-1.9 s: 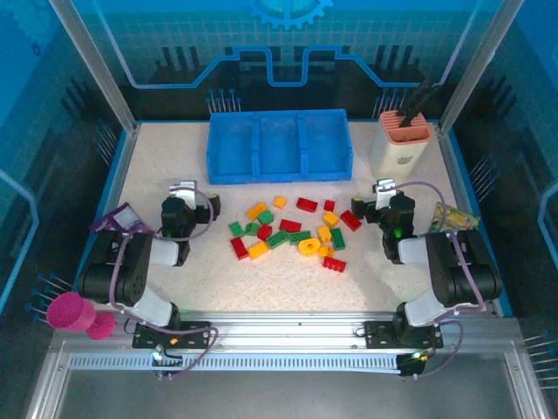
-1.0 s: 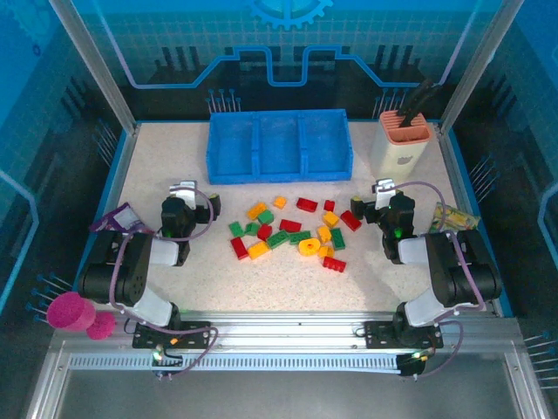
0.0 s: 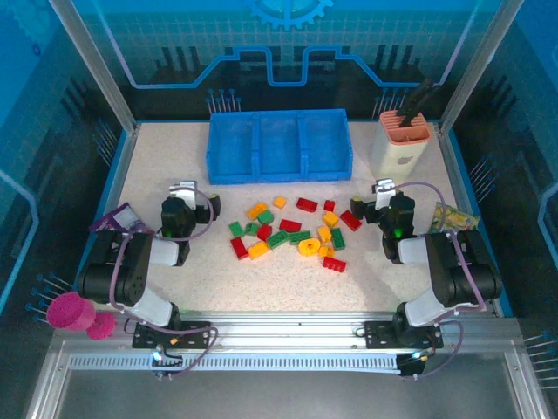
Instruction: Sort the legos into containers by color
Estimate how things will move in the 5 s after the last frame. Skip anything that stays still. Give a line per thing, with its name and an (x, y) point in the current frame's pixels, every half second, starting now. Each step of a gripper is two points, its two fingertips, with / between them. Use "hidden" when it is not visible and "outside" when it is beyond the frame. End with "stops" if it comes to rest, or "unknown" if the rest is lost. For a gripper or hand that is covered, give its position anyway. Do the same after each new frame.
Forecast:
red rectangular lego brick: (350, 220) (350, 220) (350, 220) (350, 220) (350, 218) (349, 208) (349, 201) hidden (322, 154) hidden hidden
robot's left gripper: (184, 195)/(213, 195) (180, 184)/(210, 184) (174, 134)/(208, 132) (180, 147)/(213, 144) (181, 150)/(214, 148) (180, 151)/(213, 149) (179, 156)/(212, 154) (191, 158)/(222, 157) stops
robot's right gripper: (357, 197)/(386, 192) (358, 196)/(388, 191) (346, 191)/(376, 190) (346, 222)/(370, 220) (343, 227)/(364, 222) (346, 224)/(356, 221) (339, 179)/(348, 177) (320, 149)/(327, 146) (317, 154)/(329, 150) (309, 174)/(322, 169) (298, 204)/(310, 192)

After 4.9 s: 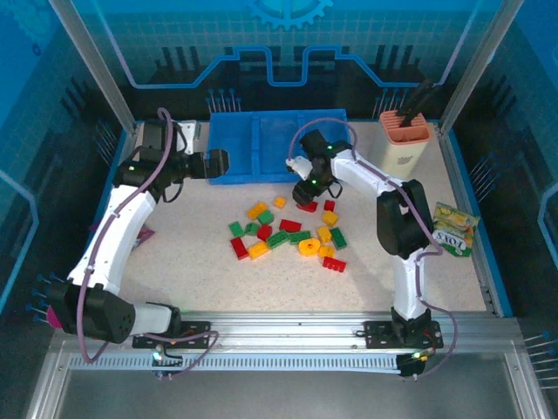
red rectangular lego brick: (307, 205) (307, 206) (314, 188) (325, 158) hidden hidden hidden hidden hidden hidden hidden
small red lego brick: (329, 205) (329, 205) (329, 205) (329, 205) (329, 205) (329, 205) (329, 205) (328, 201) (327, 196) (327, 180) (326, 163)
robot's left gripper: (193, 161)/(224, 160) (192, 161)/(223, 160) (190, 160)/(222, 160) (193, 164)/(224, 164) (192, 162)/(223, 163) (188, 159)/(220, 160) (185, 161)/(218, 161) (183, 159)/(216, 160) (183, 159)/(216, 160) (178, 159)/(212, 159) (176, 160)/(210, 159)
robot's right gripper: (300, 201)/(312, 191) (300, 215)/(308, 202) (315, 197)/(319, 193) (320, 140)/(327, 137) (314, 147)/(323, 144) (319, 153)/(334, 149) (319, 195)/(336, 195) (321, 204)/(335, 204) (323, 197)/(332, 196) (322, 152)/(329, 150) (324, 144)/(334, 143)

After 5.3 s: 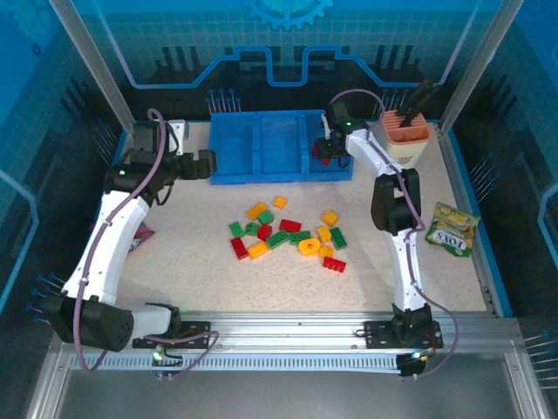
yellow square lego brick: (330, 217) (330, 217) (330, 217) (329, 219) (329, 216) (320, 228) (320, 228) (322, 232) (323, 233) hidden hidden
yellow square lego brick: (323, 233) (323, 233) (323, 233) (323, 233) (323, 233) (325, 240) (325, 240) (330, 244) stops
robot's right gripper: (322, 154)/(334, 152) (322, 178)/(337, 176) (325, 212)/(344, 212) (320, 221)/(338, 219) (321, 214)/(333, 212) (299, 166)/(305, 165) (305, 199)/(320, 194) (314, 229)/(332, 223) (315, 237)/(333, 231) (318, 234)/(327, 230) (272, 155)/(280, 150)

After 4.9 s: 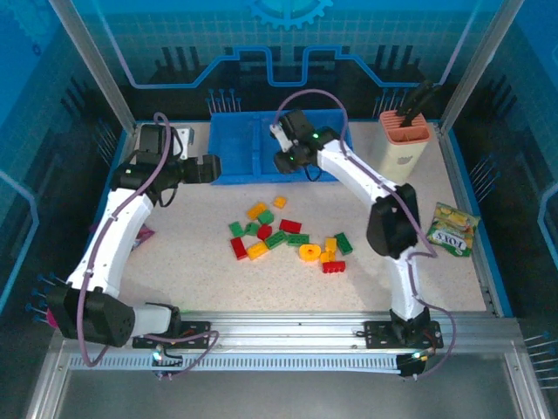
yellow ring-shaped lego piece: (310, 252) (310, 252) (310, 252) (310, 252) (310, 252) (310, 252) (311, 252) (305, 212) hidden hidden hidden
robot's right gripper: (281, 166)/(289, 162) (270, 157)/(276, 150) (269, 164)/(277, 154) (276, 166)/(289, 152) (297, 250)/(312, 228) (298, 262)/(313, 240) (308, 262)/(317, 246) (304, 242)/(311, 232) (283, 173)/(291, 166) (275, 169)/(283, 161) (274, 171)/(284, 160)

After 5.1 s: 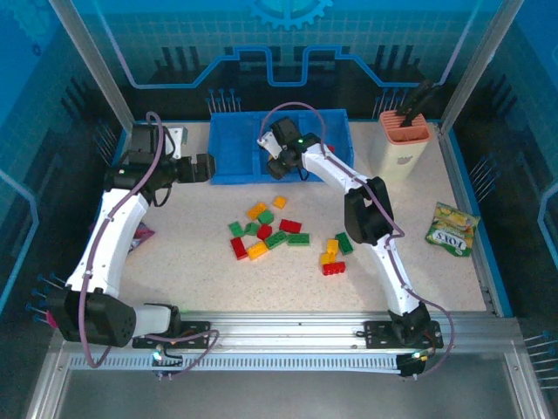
yellow square lego brick: (332, 246) (332, 246) (332, 246) (332, 246) (331, 245) (329, 244) hidden hidden hidden (282, 163) (282, 163)
robot's right gripper: (273, 171)/(284, 160) (279, 169)/(293, 156) (336, 237)/(359, 234) (326, 249)/(345, 251) (323, 249)/(337, 249) (313, 224)/(321, 223) (281, 184)/(288, 179) (278, 168)/(284, 164) (275, 169)/(285, 162) (284, 174)/(297, 161) (325, 262)/(331, 234)

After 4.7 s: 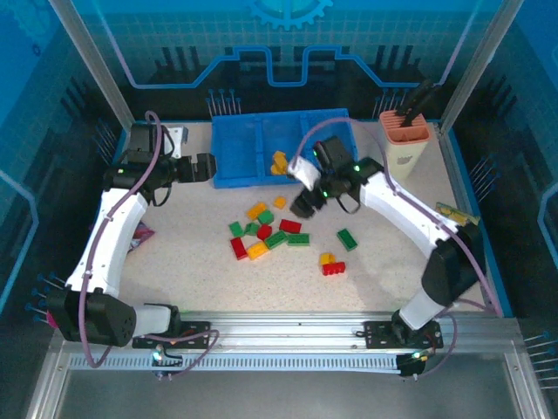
long red studded lego brick: (334, 268) (334, 268) (334, 268) hidden hidden (328, 159) (324, 158) (320, 159) stops
robot's right gripper: (294, 208)/(308, 188) (333, 272)/(337, 243) (337, 281)/(339, 253) (336, 278)/(335, 264) (343, 263)/(343, 257) (337, 169)/(340, 164) (324, 153)/(326, 148) (325, 159)/(329, 152) (331, 157)/(340, 146) (333, 192)/(350, 184) (321, 248)/(339, 243)

